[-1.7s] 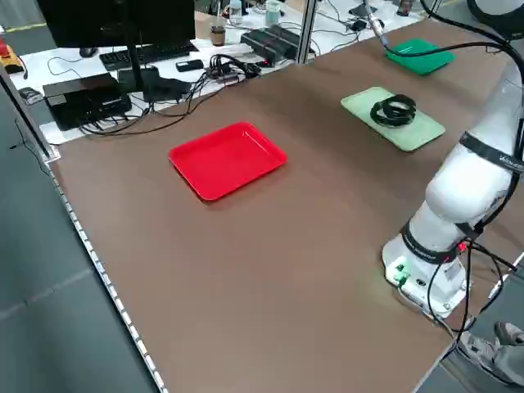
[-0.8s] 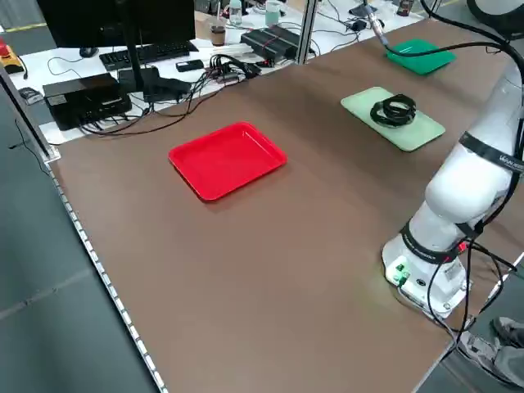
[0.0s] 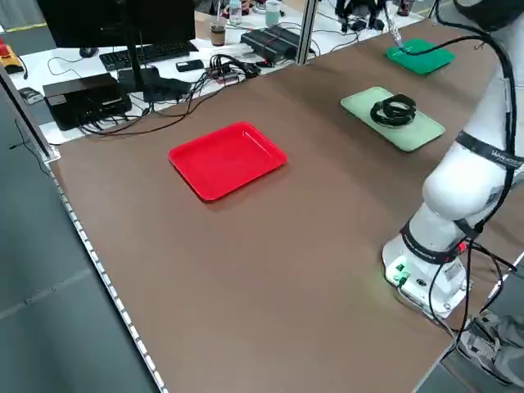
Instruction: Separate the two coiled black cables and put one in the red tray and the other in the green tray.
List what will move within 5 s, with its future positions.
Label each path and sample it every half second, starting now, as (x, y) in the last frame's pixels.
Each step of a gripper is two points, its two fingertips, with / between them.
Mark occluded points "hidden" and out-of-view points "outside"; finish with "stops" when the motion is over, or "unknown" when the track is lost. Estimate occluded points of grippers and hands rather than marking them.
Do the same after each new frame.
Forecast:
large coiled black cable: (392, 112) (392, 112) (392, 112) (392, 112) (391, 105) (390, 99) (389, 92) (399, 70) (411, 53) (423, 37) (425, 33)
small coiled black cable: (399, 106) (399, 106) (399, 106) (399, 106) (397, 102) (395, 97) (393, 93) (403, 70) (415, 54) (427, 38) (430, 34)
black robot gripper: (345, 31)/(372, 27) (352, 59)/(377, 55) (360, 87)/(382, 83) (368, 115)/(387, 111) (371, 105)/(386, 102) (374, 96)/(385, 93) (377, 87)/(384, 84) (386, 66)/(393, 64) (397, 51)/(403, 49) (407, 36)/(413, 33) (409, 32)/(416, 30)

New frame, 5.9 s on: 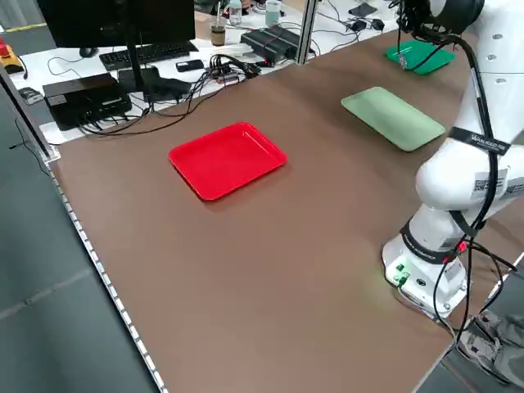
large coiled black cable: (427, 33) (421, 38) (384, 50) (326, 67) (280, 102) (234, 136) (235, 152) (236, 158) stops
small coiled black cable: (431, 34) (427, 40) (422, 50) (418, 62) stops
black robot gripper: (411, 32)/(418, 29) (402, 35)/(408, 33) (364, 45)/(370, 43) (307, 60)/(314, 57) (259, 96)/(266, 93) (211, 132)/(219, 129) (200, 135)/(217, 129) (212, 108)/(235, 101) (240, 61)/(266, 55) (257, 32)/(284, 27) outside

